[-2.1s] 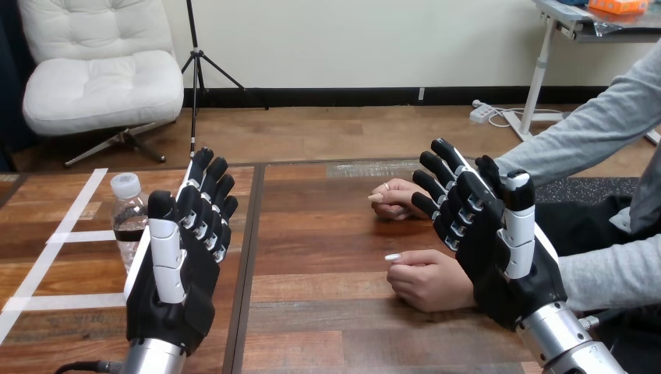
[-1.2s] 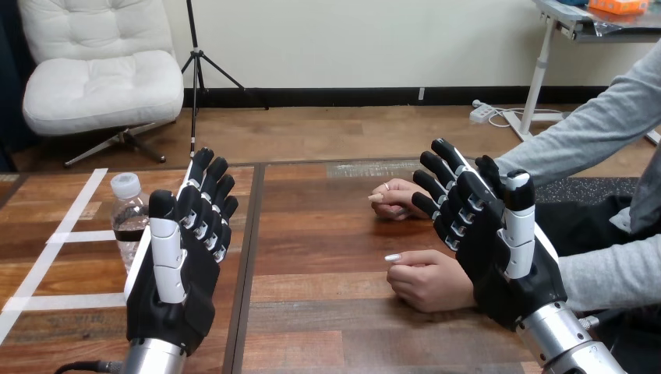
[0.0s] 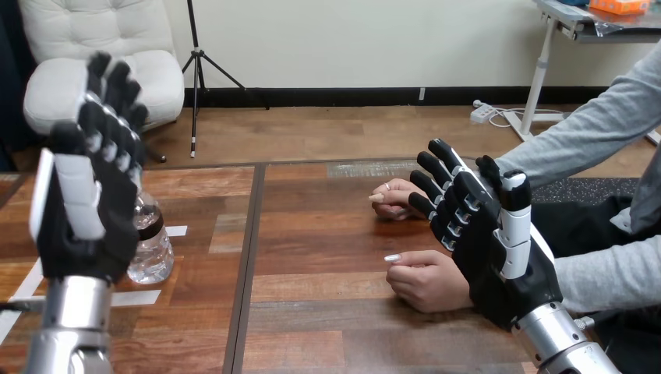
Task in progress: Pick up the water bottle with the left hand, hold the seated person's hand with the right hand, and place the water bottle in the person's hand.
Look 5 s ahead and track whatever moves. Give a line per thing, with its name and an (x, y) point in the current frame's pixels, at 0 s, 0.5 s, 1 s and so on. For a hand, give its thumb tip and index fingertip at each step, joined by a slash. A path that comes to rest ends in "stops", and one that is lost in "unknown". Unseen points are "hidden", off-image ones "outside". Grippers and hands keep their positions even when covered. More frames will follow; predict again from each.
left robot hand: (66, 129)/(100, 58) (46, 113)/(78, 38) (29, 97)/(58, 21) (29, 79)/(48, 6) (38, 82)/(49, 23) (47, 85)/(50, 41) (56, 93)/(54, 61) (71, 102)/(64, 81) (89, 105)/(76, 98) (111, 117)/(87, 116) (129, 130)/(96, 134)

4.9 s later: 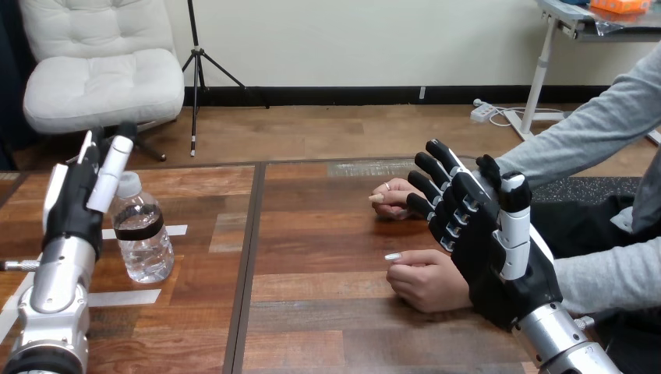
left robot hand: (128, 128)/(96, 131) (135, 137)/(96, 141) (142, 144)/(94, 146) (148, 149)/(91, 148) (155, 157)/(78, 145) (161, 174)/(74, 144) (165, 180)/(78, 144) (168, 184)/(84, 145) (174, 193)/(91, 147) (183, 209)/(103, 158) (187, 222)/(107, 175)

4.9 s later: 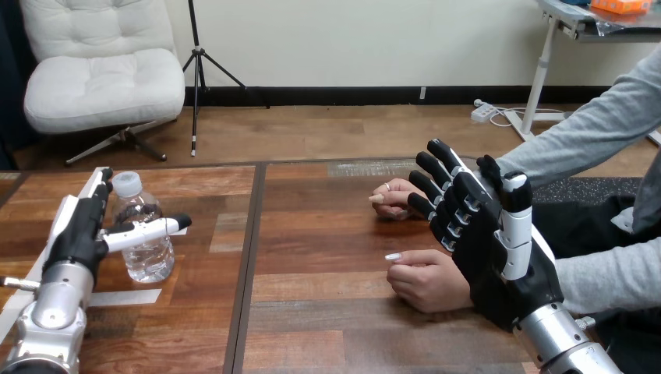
left robot hand: (186, 221)/(106, 173) (190, 225)/(108, 185) (185, 230)/(104, 198) (186, 230)/(104, 206) (188, 230)/(102, 210) (182, 231)/(100, 208) (179, 232)/(101, 207) (181, 233)/(104, 207) (183, 234)/(107, 207) (184, 231)/(108, 207) (185, 228)/(107, 207)
right robot hand: (517, 182)/(434, 145) (518, 185)/(435, 147) (518, 186)/(433, 147) (518, 187)/(434, 147) (523, 189)/(437, 147) (523, 190)/(437, 147) (524, 191)/(436, 148) stops

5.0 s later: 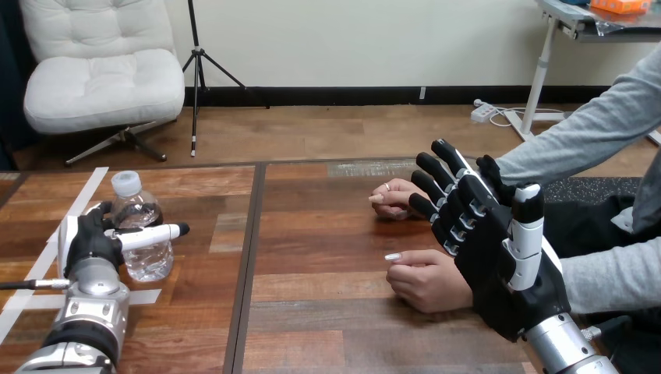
clear water bottle: (142, 230) (139, 229) (135, 228) (138, 231) (140, 232) (139, 231) (135, 225) (133, 221) (131, 216) (129, 211) (136, 205)
left robot hand: (185, 228)/(107, 207) (182, 227)/(112, 211) (174, 220)/(136, 212) (174, 219)/(146, 212) (174, 218)/(151, 212) (174, 217)/(150, 211) (170, 215)/(148, 207) (169, 211)/(146, 203) (167, 207)/(145, 199) (167, 203)/(144, 194) (174, 199)/(150, 190)

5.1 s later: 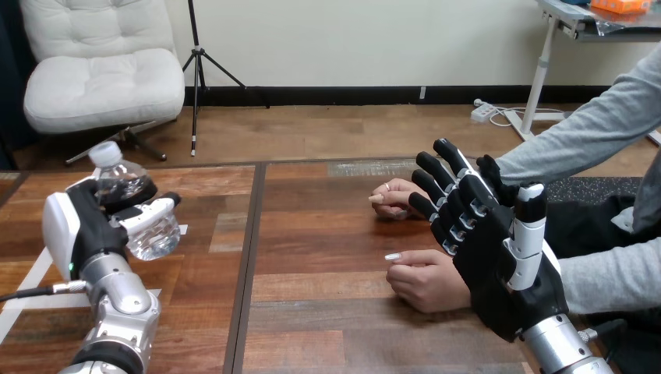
clear water bottle: (137, 204) (149, 199) (154, 196) (156, 193) (156, 191) stops
left robot hand: (176, 198)/(152, 189) (189, 197)/(167, 185) (194, 195)/(174, 184) (197, 193)/(176, 182) (197, 191)/(176, 180) stops
right robot hand: (531, 192)/(439, 144) (519, 193)/(437, 150) (483, 204)/(428, 159) (441, 226)/(423, 172) (419, 247)/(423, 182) (417, 253)/(422, 182) (418, 260)/(420, 188) (424, 269)/(423, 197) (431, 273)/(431, 203) (437, 276)/(438, 209) (444, 279)/(446, 215)

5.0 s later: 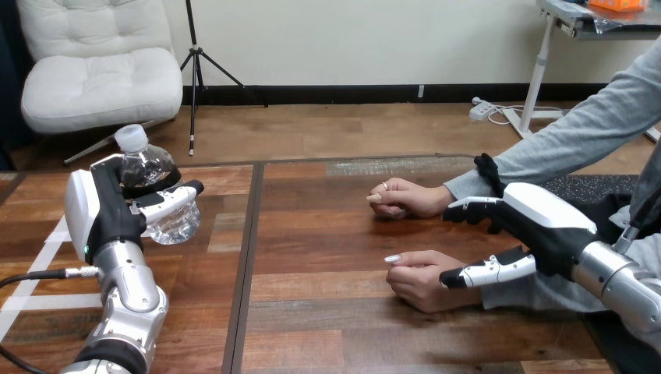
right robot hand: (444, 279)/(446, 215) (447, 286)/(449, 222) (450, 292)/(451, 228) (454, 299)/(453, 232) (464, 303)/(460, 234) (473, 306)/(466, 234) (480, 308)/(469, 233) (487, 309)/(475, 233) (491, 312)/(477, 240) (493, 314)/(481, 242) (492, 313)/(484, 244)

